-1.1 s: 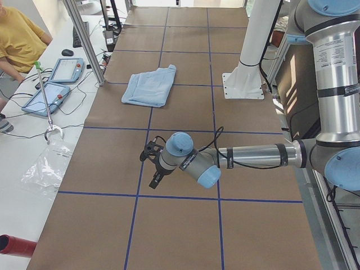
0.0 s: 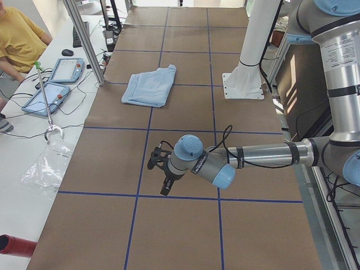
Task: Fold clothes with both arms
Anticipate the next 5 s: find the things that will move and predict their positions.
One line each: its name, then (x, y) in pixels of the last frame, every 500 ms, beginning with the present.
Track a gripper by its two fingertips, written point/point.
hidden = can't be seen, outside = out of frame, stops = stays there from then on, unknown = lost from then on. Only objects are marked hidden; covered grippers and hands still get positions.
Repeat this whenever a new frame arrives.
robot's left gripper: (164, 190)/(171, 172) (162, 189)/(169, 171) (163, 187)/(170, 169) (163, 186)/(171, 168) (164, 186)/(171, 169) (163, 186)/(171, 168) (162, 184)/(170, 167) (159, 177)/(167, 160) (160, 178)/(166, 159) (160, 180)/(166, 162) (160, 181)/(166, 162)

